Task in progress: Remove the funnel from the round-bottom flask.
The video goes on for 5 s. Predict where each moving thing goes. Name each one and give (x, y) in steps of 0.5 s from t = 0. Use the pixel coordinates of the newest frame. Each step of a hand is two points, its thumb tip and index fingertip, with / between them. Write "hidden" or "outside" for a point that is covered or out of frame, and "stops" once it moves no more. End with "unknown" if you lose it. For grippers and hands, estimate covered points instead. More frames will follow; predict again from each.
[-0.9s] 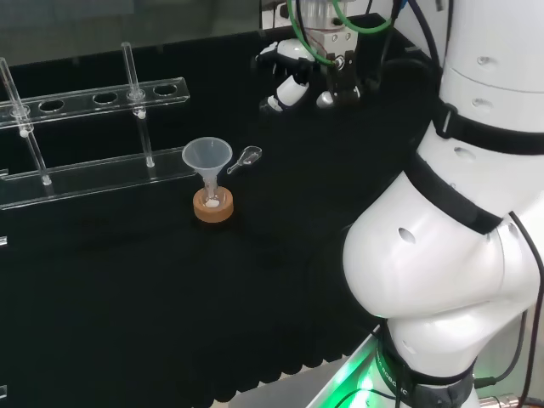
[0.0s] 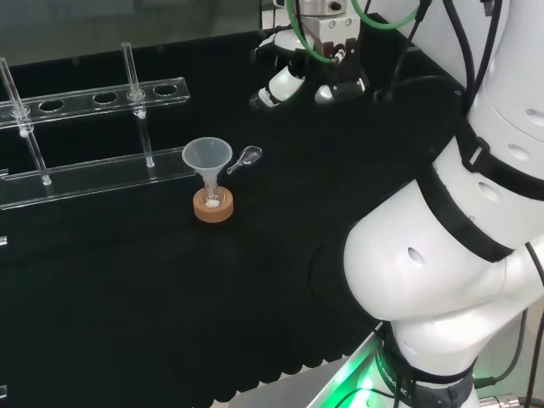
white five-fingered robot hand: (253, 105)/(253, 61) (224, 118)/(229, 72) (206, 139)/(209, 90) (192, 158)/(193, 108) (188, 167)/(185, 118) (188, 172)/(183, 124) (190, 183)/(183, 135) (199, 188)/(188, 144) (203, 189)/(191, 150) (202, 184)/(192, 146) (201, 178)/(192, 140)

